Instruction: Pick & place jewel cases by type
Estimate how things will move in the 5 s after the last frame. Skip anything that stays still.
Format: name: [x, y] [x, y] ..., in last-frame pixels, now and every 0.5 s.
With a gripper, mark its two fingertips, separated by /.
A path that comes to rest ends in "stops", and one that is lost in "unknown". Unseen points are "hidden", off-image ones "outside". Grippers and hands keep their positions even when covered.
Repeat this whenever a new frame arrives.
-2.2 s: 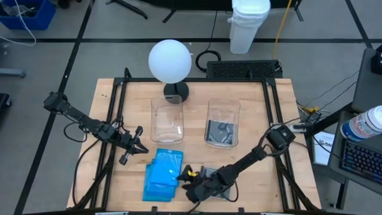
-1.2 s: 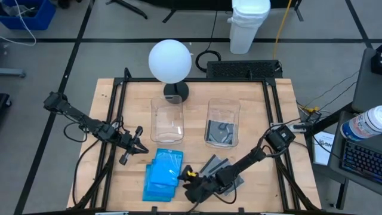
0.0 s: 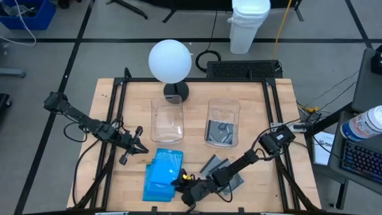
robot's right gripper: [176, 184]/[173, 180] [179, 181]/[177, 177] [181, 180]/[179, 175] [179, 182]/[177, 177] [181, 184]/[179, 181] [183, 181]/[180, 177] [186, 183]/[183, 178] [184, 185]/[183, 178] [174, 186]/[177, 180] [178, 174]/[182, 169] [179, 167]/[183, 164]

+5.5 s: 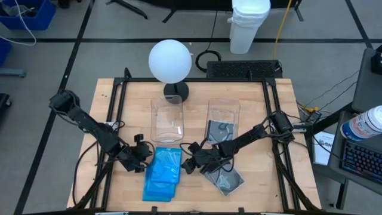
blue jewel case: [167, 165] [167, 165] [167, 166] [167, 166] [166, 167] [166, 169] [169, 167] [177, 156] [170, 127] [167, 116] [166, 117]
robot's left gripper: [153, 154]/[153, 155] [153, 154]/[153, 155] [157, 154]/[157, 155] [157, 155]/[157, 156] [158, 156]/[158, 157] [158, 156]/[158, 157] [154, 154]/[154, 155] [153, 170]/[153, 171] [150, 175]/[150, 176] [146, 178]/[146, 179] [142, 176]/[142, 177]
robot's right gripper: [180, 165]/[184, 162] [180, 163]/[184, 160] [180, 163]/[183, 160] [176, 165]/[180, 162] [175, 162]/[178, 159] [175, 164]/[175, 163] [177, 173]/[177, 172] [187, 153]/[187, 152] [177, 125]/[178, 124] [171, 114]/[172, 114] [171, 111]/[172, 111]

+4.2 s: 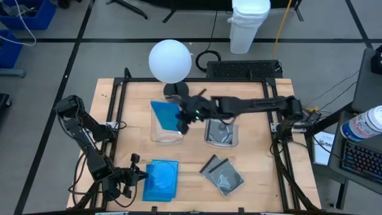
blue jewel case: [167, 116] [167, 116] [165, 118] [166, 122] [165, 125] stops
robot's left gripper: [149, 175]/[149, 177] [144, 178]/[144, 179] [142, 175]/[142, 176] [142, 175]/[142, 176] [142, 175]/[142, 176] [142, 175]/[142, 176] [142, 175]/[142, 176] [142, 175]/[142, 176] [147, 171]/[146, 172] [155, 171]/[155, 172] [163, 167]/[163, 169]
robot's right gripper: [175, 115]/[176, 114] [171, 116]/[172, 116] [170, 113]/[171, 113] [170, 117]/[171, 117] [170, 122]/[171, 121] [169, 123]/[172, 122] [168, 124]/[173, 121] [173, 122]/[178, 119] [178, 128]/[180, 122] [191, 150]/[191, 146] [191, 168]/[191, 168]

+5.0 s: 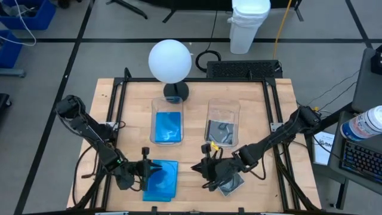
robot's left gripper: [163, 167]/[163, 169] [165, 179]/[164, 181] [163, 183]/[163, 185] [164, 183]/[164, 185] [164, 183]/[164, 184] [164, 182]/[164, 184] [165, 182]/[164, 183] [165, 181]/[165, 183] [176, 189]/[176, 191] [200, 196]/[199, 198] [206, 190]/[205, 192]
robot's right gripper: [191, 168]/[191, 168] [191, 170]/[191, 170] [192, 171]/[192, 171] [196, 183]/[196, 183] [196, 176]/[196, 176] [197, 179]/[197, 179] [196, 180]/[196, 180] [195, 177]/[195, 177] [208, 168]/[208, 168] [225, 182]/[225, 182] [240, 174]/[240, 174]

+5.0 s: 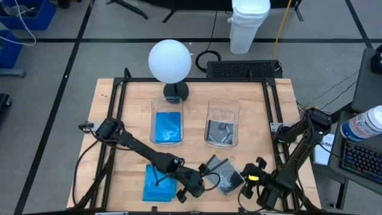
robot's right gripper: [240, 174]/[240, 174] [233, 183]/[233, 183] [230, 181]/[230, 181] [229, 181]/[229, 181] [228, 182]/[228, 182] [255, 187]/[255, 187] [253, 191]/[253, 189] [248, 190]/[252, 184] [245, 183]/[249, 179] [242, 184]/[246, 179] [240, 183]/[244, 178]

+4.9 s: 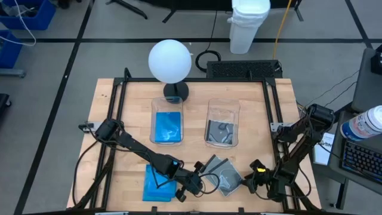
dark gray jewel case: [226, 177] [226, 177] [226, 177] [226, 177] [225, 177] [225, 177] [225, 179] [223, 177] [219, 178] [217, 167] [223, 138]
robot's left gripper: [203, 186]/[202, 188] [206, 184]/[205, 186] [208, 178]/[207, 179] [209, 177]/[208, 178] [210, 177]/[209, 179] [211, 177]/[210, 178] [212, 179]/[211, 180] [209, 179]/[208, 180] [199, 185]/[198, 186] [190, 190]/[189, 192] [192, 186]/[191, 187]
robot's right gripper: [240, 183]/[244, 178] [240, 183]/[244, 178] [239, 183]/[243, 178] [239, 184]/[242, 180] [236, 186]/[240, 182] [235, 188]/[238, 184] [235, 185]/[236, 184] [234, 187]/[235, 186] [232, 187]/[233, 186] [228, 181]/[228, 180] [233, 142]/[234, 141]

